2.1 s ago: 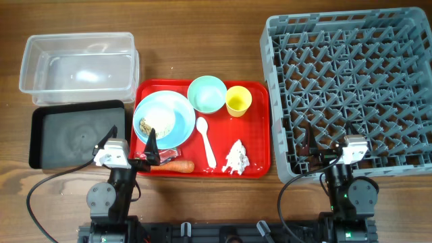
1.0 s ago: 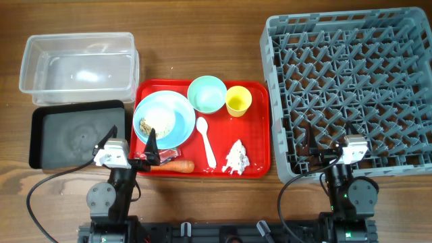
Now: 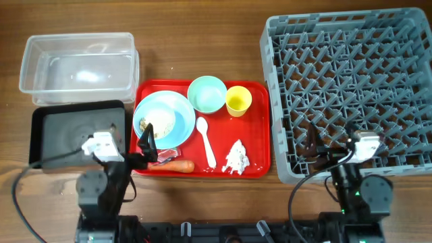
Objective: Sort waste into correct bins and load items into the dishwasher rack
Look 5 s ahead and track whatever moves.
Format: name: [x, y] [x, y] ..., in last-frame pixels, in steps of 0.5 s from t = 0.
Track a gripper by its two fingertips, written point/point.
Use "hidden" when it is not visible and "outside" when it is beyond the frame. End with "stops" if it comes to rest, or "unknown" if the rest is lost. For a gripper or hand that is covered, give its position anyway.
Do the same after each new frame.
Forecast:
red candy wrapper: [160, 156] [160, 156] [160, 156] [161, 154] [161, 154] [162, 154] [138, 113] [100, 78] [95, 79] stops
crumpled white napkin: [236, 159] [236, 159] [236, 159] [236, 159] [236, 159] [236, 159] [236, 159] [236, 159] [236, 159] [235, 154] [230, 141]
robot's left gripper: [115, 126]/[149, 125] [141, 153]/[169, 138] [136, 178]/[150, 153] [144, 172]/[152, 155] [143, 169]/[155, 149] [144, 160]/[151, 149] [131, 126]/[131, 126] [80, 72]/[89, 62] [182, 108]/[202, 108] [224, 153]/[238, 163] [222, 142]/[222, 142]
robot's right gripper: [311, 123]/[348, 121] [306, 116]/[341, 118] [306, 117]/[341, 119] [306, 117]/[341, 119] [306, 117]/[341, 119] [306, 118]/[341, 120] [306, 118]/[341, 120] [306, 118]/[341, 120] [310, 122]/[345, 128] [323, 128]/[357, 141] [323, 128]/[357, 142]

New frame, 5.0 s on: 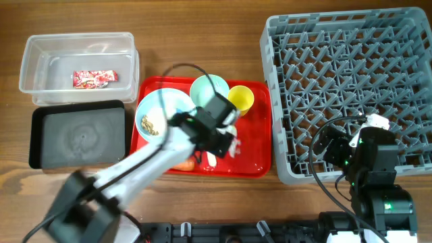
crumpled white napkin: [230, 141] [125, 72] [92, 82] [85, 84] stops
light blue bowl: [158, 118] [158, 118] [158, 118] [158, 118] [156, 119] [121, 130] [103, 124] [95, 124] [90, 123] [94, 120] [118, 121]
rice and food scraps: [157, 122] [157, 122] [157, 122] [157, 122] [155, 124] [122, 134] [100, 130] [94, 139] [88, 145] stops
robot's left gripper: [222, 142]/[222, 142] [99, 63]/[99, 63] [131, 82]/[149, 78] [170, 112]/[181, 112] [171, 118]/[171, 118] [140, 118]/[140, 118] [108, 109]/[108, 109] [92, 111]/[92, 111] [85, 111]/[85, 111] [85, 111]/[85, 111] [117, 106]/[117, 106]

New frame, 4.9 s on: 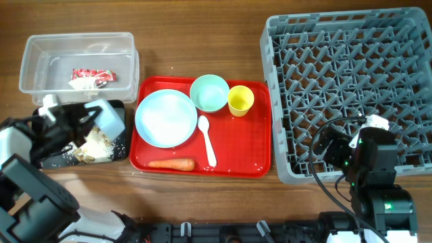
light blue bowl: [107, 119] [165, 129] [212, 137] stops
yellow cup: [240, 101] [240, 101] [240, 101] [240, 101] [243, 102] [248, 103] [252, 105] [285, 108] [338, 112] [391, 115] [401, 126]
robot's left gripper: [101, 108]/[101, 108] [202, 121]/[202, 121] [230, 142]/[238, 144] [229, 91]/[247, 95] [232, 102]/[232, 102] [225, 90]/[225, 90] [243, 105]/[243, 105] [245, 104]/[245, 104] [192, 110]/[208, 104] [144, 108]/[165, 101] [144, 108]/[165, 101]
robot's right gripper: [323, 129]/[357, 143] [323, 129]/[357, 143] [323, 129]/[357, 143] [323, 129]/[357, 143] [323, 130]/[357, 143] [273, 121]/[298, 108] [262, 124]/[267, 102] [258, 121]/[262, 107] [280, 114]/[298, 112] [398, 100]/[416, 118] [396, 105]/[418, 134]

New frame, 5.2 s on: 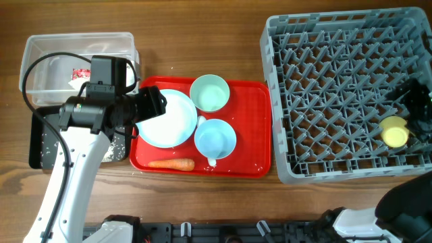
light blue bowl: [215, 139] [215, 139] [215, 139] [215, 139] [215, 139] [215, 139] [215, 139] [215, 139] [215, 139] [244, 104] [345, 66]
mint green bowl: [209, 93] [209, 93] [213, 93] [229, 85] hidden [424, 59] hidden hidden [376, 65] [376, 65] hidden
robot's left gripper: [143, 108]/[165, 101] [124, 122]/[151, 110] stops
robot's right gripper: [387, 92]/[406, 120] [234, 77]/[262, 70] [230, 92]/[235, 92] [281, 53]/[281, 53] outside [425, 57]/[425, 57] [378, 70]/[389, 72] [287, 64]/[309, 62] [225, 132]/[238, 127] [240, 125]/[241, 125] [397, 50]/[398, 50]

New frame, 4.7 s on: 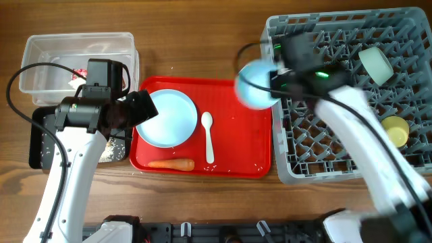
light blue bowl: [259, 84] [402, 53] [386, 84] [371, 86] hidden hidden [348, 102] stops
white plastic spoon: [208, 137] [208, 137] [208, 137] [208, 137] [208, 137] [208, 137] [208, 137] [208, 137] hidden [225, 130] [264, 122]
robot's left gripper: [122, 121]/[152, 107] [122, 121]/[152, 107] [122, 121]/[152, 107] [122, 121]/[152, 107] [121, 122]/[152, 107] [96, 137]/[126, 115] stops
robot's right gripper: [288, 76]/[289, 76] [409, 67]/[409, 67] [396, 92]/[396, 92] [372, 102]/[378, 103] [334, 87]/[355, 92] [210, 110]/[229, 102] [202, 115]/[221, 103] [201, 125]/[219, 112] [213, 126]/[222, 121] [220, 126]/[222, 125] [240, 110]/[241, 110]

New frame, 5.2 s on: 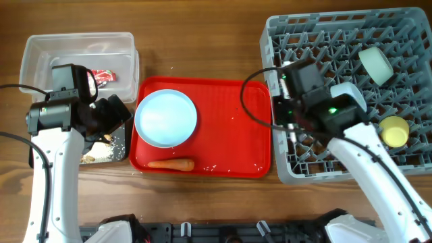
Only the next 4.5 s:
white plastic spoon: [289, 116] [289, 127] [288, 135] stops
light blue plate: [166, 118] [166, 118] [166, 118] [174, 116] [216, 99] [282, 59] [345, 54] [334, 52] stops
robot's left gripper: [95, 137]/[125, 115] [95, 137]/[125, 115] [95, 137]/[125, 115] [95, 138]/[125, 115] [95, 138]/[125, 115] [95, 138]/[125, 115] [95, 138]/[125, 115] [98, 139]/[127, 116] [158, 162]/[180, 136] [173, 171]/[193, 145]
robot's right gripper: [287, 104]/[288, 103] [285, 118]/[297, 117] [199, 109]/[213, 104] [198, 119]/[201, 119] [242, 111]/[243, 111] [340, 42]/[341, 42] [356, 56]/[356, 56] [308, 64]/[346, 60] [277, 102]/[313, 92] [277, 103]/[313, 93]

